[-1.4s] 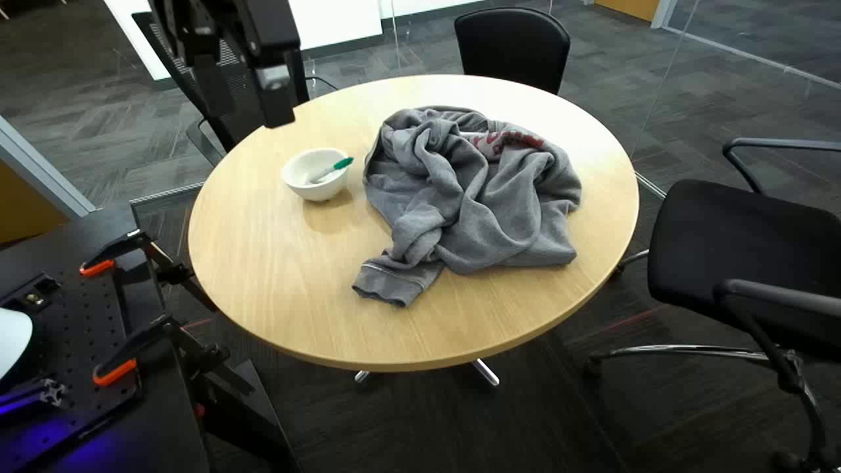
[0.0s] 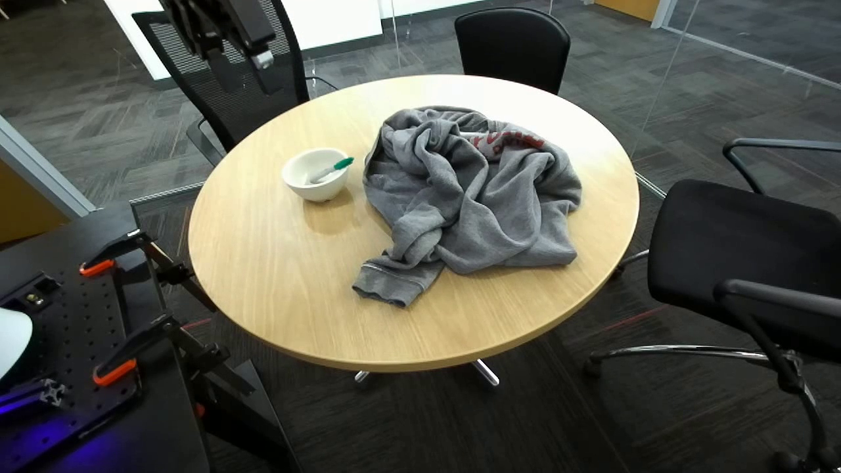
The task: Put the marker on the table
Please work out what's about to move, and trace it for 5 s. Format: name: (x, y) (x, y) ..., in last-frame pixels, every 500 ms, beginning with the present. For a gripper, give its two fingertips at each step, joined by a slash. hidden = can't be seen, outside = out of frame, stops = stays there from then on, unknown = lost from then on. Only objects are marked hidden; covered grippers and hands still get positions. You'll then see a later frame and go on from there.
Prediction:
gripper: (275, 91)/(237, 90) (263, 78)/(235, 72) (275, 85)/(257, 68) (293, 112)/(279, 89) (301, 110)/(291, 83) (313, 118)/(315, 81) (315, 151)/(325, 112) (304, 148)/(314, 112) (305, 156)/(317, 124) (309, 169)/(321, 141) (315, 172)/(321, 157)

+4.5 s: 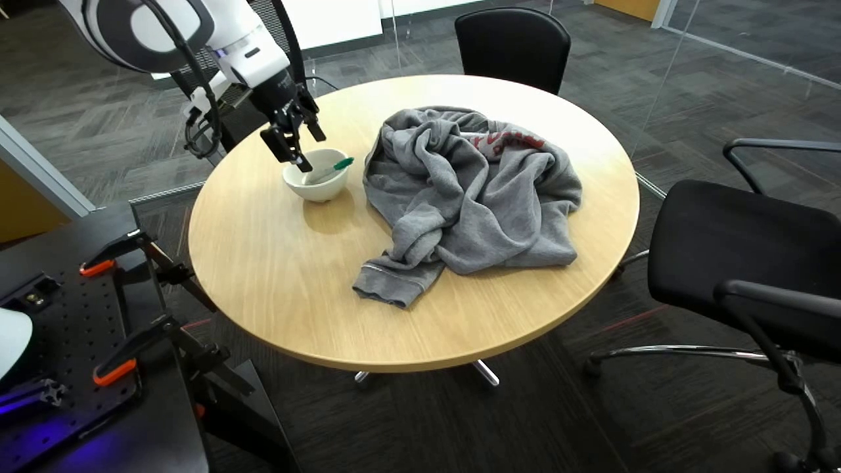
green-capped marker: (330, 169) (330, 169) (330, 169) (330, 169) (330, 169) (324, 163) (322, 122) (305, 113) (287, 104) (276, 101) (288, 120)
gripper: (309, 169)/(321, 140) (315, 172)/(321, 157) (316, 172)/(324, 155) (322, 174)/(328, 160) (330, 178)/(333, 172) (327, 169)/(329, 165) (324, 125)/(325, 121) (308, 94)/(308, 90) (283, 89)/(281, 86) (283, 105)/(280, 103) (299, 134)/(297, 131)

